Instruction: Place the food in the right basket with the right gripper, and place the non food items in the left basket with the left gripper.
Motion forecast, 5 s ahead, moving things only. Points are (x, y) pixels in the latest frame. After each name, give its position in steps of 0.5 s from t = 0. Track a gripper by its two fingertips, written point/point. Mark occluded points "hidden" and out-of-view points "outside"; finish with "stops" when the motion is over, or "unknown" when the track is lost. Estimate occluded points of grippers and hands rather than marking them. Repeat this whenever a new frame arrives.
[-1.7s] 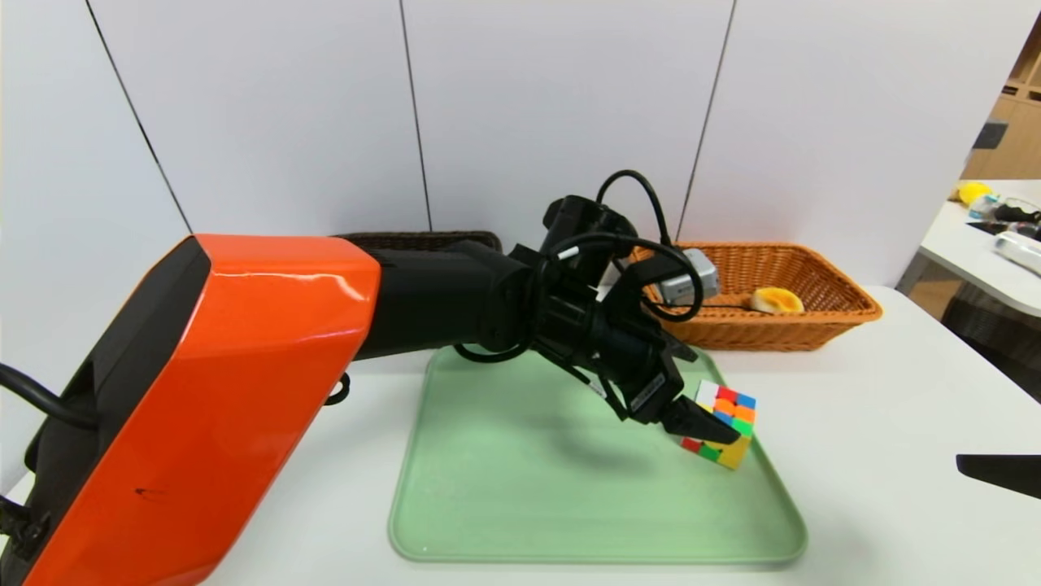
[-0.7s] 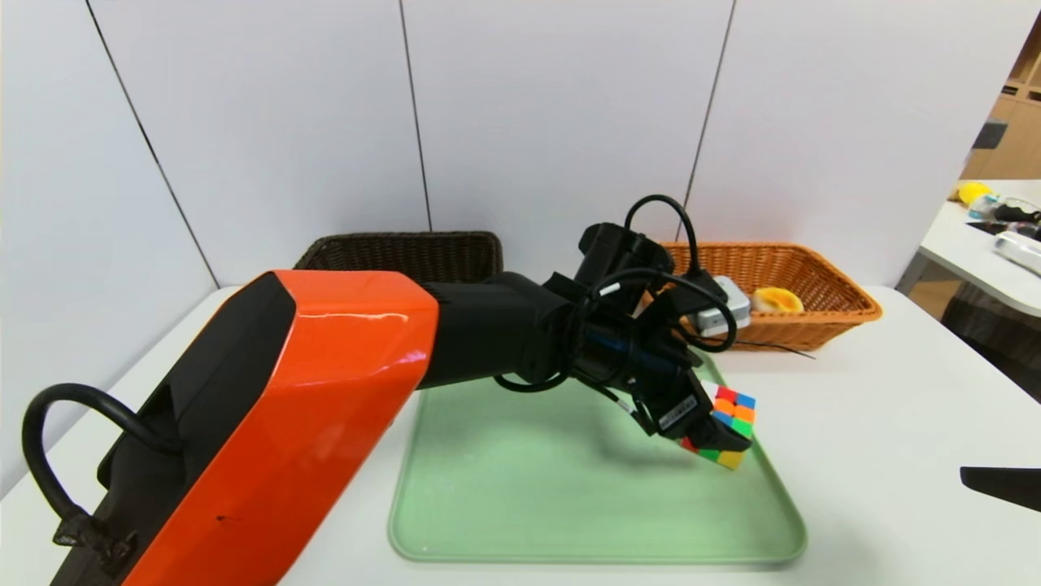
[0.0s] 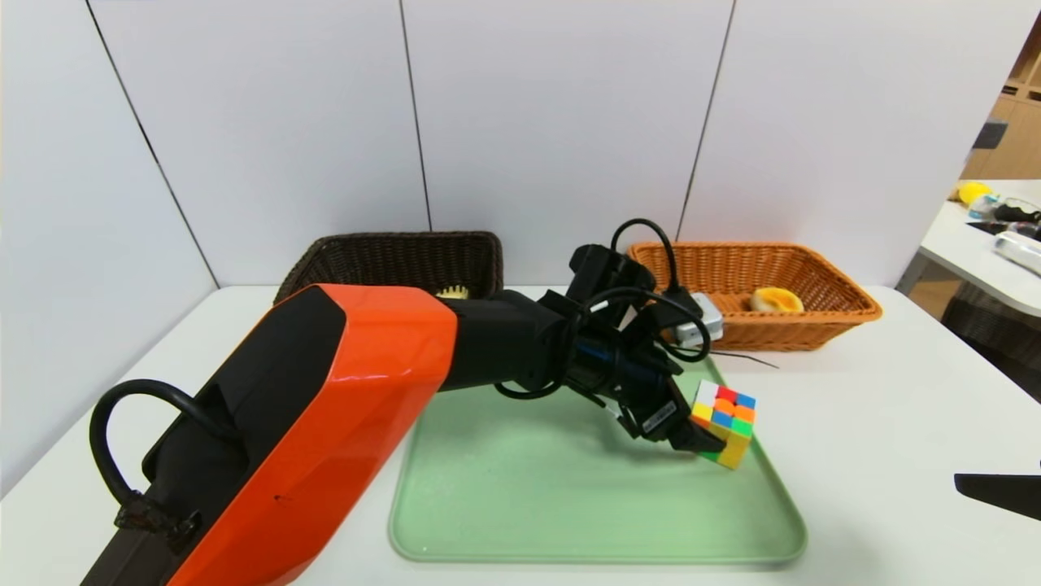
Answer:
Rubik's cube: (721, 425) (721, 423) (721, 423) (721, 422) (724, 410) (691, 360) (646, 304) (525, 219) (413, 234) (409, 257) (410, 285)
left gripper: (725, 446)/(690, 374) (727, 449)/(694, 377) (734, 454)/(701, 384) (730, 448)/(704, 389) (724, 431)/(703, 396) (691, 381)/(671, 346) (646, 325)/(629, 292) (528, 237)/(513, 212) (418, 247)/(407, 228) (412, 269)/(402, 248) (416, 278)/(395, 252)
right gripper: (955, 485)/(955, 479) (950, 487)/(950, 480) (948, 490)/(948, 483) (947, 490)/(947, 483) (948, 490)/(948, 483) (948, 490)/(948, 483) (948, 489)/(948, 483) (945, 482)/(945, 476) (942, 487)/(942, 480) (937, 485)/(937, 479) (930, 485)/(930, 479)

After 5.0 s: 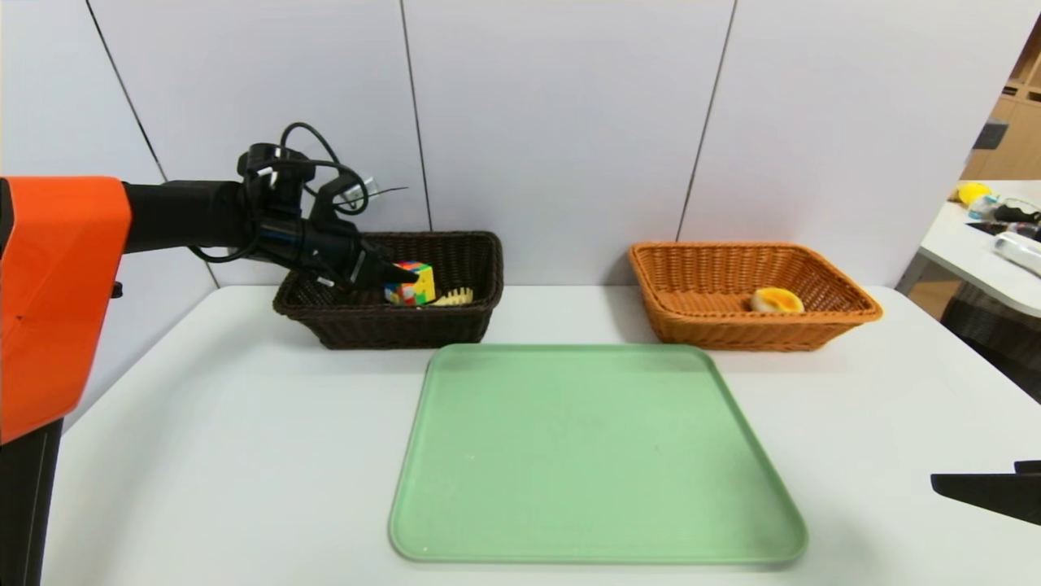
left gripper: (416, 278)/(395, 252) (401, 248)/(390, 236) (335, 240)/(331, 235) (246, 282)/(242, 277) (159, 363)/(156, 358) (79, 488)/(76, 483) outside outside outside outside outside
right gripper: (930, 485)/(930, 479) (945, 466)/(945, 459) (962, 437)/(962, 430) (971, 437)/(971, 431) outside outside outside outside outside outside outside

